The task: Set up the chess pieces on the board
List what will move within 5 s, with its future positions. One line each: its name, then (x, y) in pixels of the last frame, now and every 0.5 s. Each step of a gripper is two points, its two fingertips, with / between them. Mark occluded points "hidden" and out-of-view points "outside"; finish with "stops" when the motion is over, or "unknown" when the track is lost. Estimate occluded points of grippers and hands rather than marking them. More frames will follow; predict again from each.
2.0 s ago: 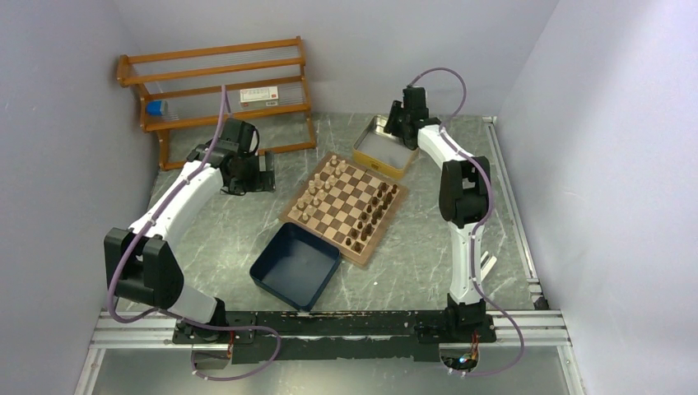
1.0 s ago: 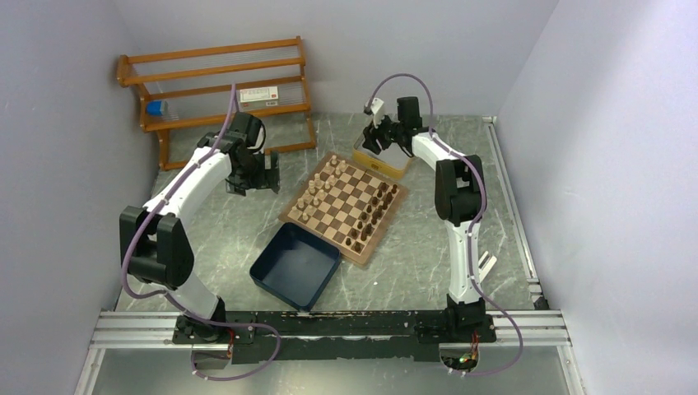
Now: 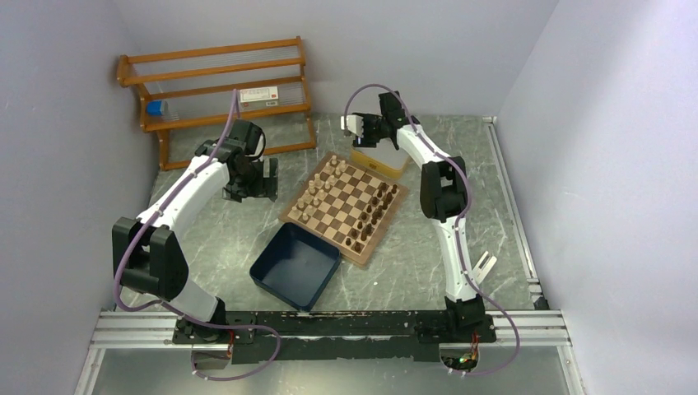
robot's right gripper: (357, 142)/(356, 127) (368, 125)/(369, 120) (384, 117)/(385, 116) (387, 119)/(389, 117) (389, 123)/(393, 119) (388, 107)/(400, 104) (374, 100)/(379, 103) (372, 120)/(376, 125) (373, 120)/(378, 125) (372, 123)/(378, 128) (372, 128)/(378, 133)

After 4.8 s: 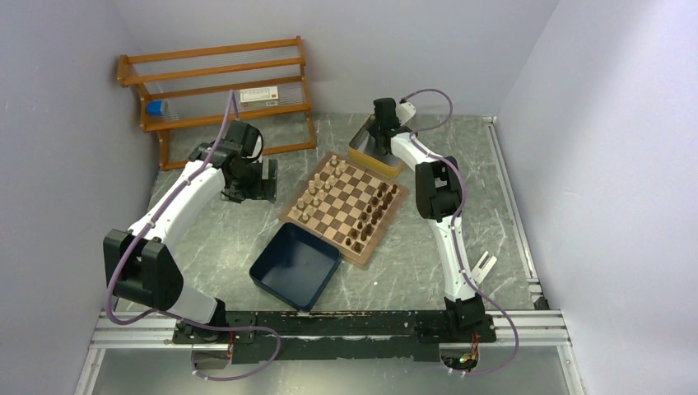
light wooden chess piece: hidden hidden hidden hidden hidden hidden hidden (348, 163) (351, 171) (357, 182) (356, 188)
robot's left gripper: (243, 201)/(275, 201) (242, 202)/(273, 202) (241, 204)/(272, 204) (239, 203)/(271, 203) (239, 203)/(271, 203) (256, 194)/(285, 192) (294, 150)/(316, 150) (315, 149)/(332, 148) (323, 160)/(342, 162) (326, 155)/(335, 181) (352, 172)/(348, 198)
robot's right gripper: (372, 128)/(377, 133) (373, 127)/(377, 132) (373, 128)/(378, 132) (374, 129)/(376, 130) (384, 137)/(386, 138) (395, 117)/(396, 117) (374, 155)/(376, 155) (352, 166)/(353, 165) (355, 174)/(356, 174) (359, 185)/(361, 186) (358, 190)/(360, 191)

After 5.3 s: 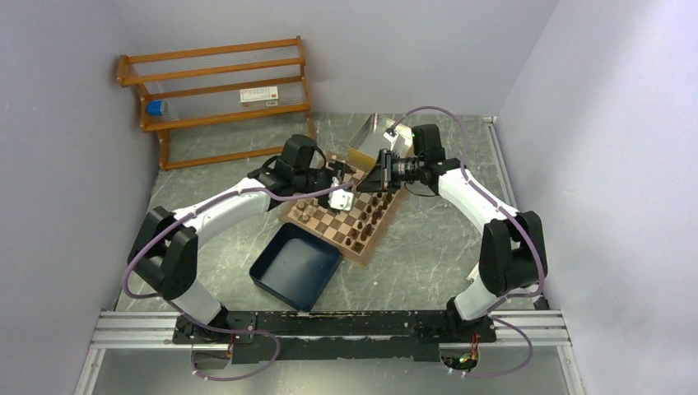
light wooden chess piece: (356, 187) (357, 187) hidden (365, 176) (363, 175) (359, 173) (358, 173) (349, 158) hidden hidden hidden
robot's left gripper: (357, 175)/(351, 200) (357, 183)/(354, 195) (359, 183)/(358, 189) (366, 182)/(367, 186) (364, 180)/(366, 183) (363, 177)/(365, 180) (361, 175)/(364, 183) (315, 165)/(332, 182) (243, 172)/(276, 180) (237, 182)/(270, 190) (238, 184)/(271, 192)
robot's right gripper: (358, 189)/(359, 189) (358, 189)/(359, 189) (363, 179)/(367, 180) (365, 164)/(370, 164) (364, 163)/(371, 162) (358, 169)/(363, 168) (360, 168)/(361, 168) (352, 150)/(353, 150) (323, 160)/(324, 159) (324, 163)/(325, 162) (321, 165)/(322, 165)

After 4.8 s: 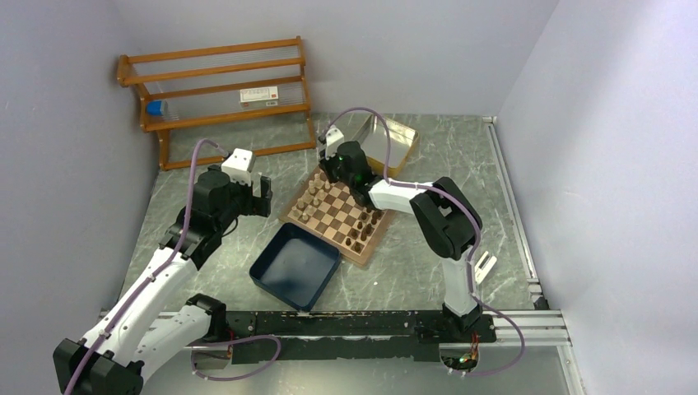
robot's left gripper: (238, 184)/(271, 192) (238, 184)/(271, 192) (238, 184)/(271, 192) (239, 185)/(271, 193) (239, 185)/(271, 193) (239, 185)/(271, 193) (239, 185)/(271, 193) (239, 185)/(271, 193) (250, 178)/(282, 186) (262, 178)/(290, 186) (270, 198)/(295, 204)
robot's right gripper: (322, 164)/(323, 163) (321, 165)/(322, 165) (319, 167)/(320, 167) (321, 169)/(322, 168) (321, 172)/(324, 170) (320, 172)/(324, 169) (319, 172)/(323, 169) (318, 168)/(325, 163) (319, 154)/(343, 144) (354, 184)/(384, 179) (382, 189)/(413, 192)

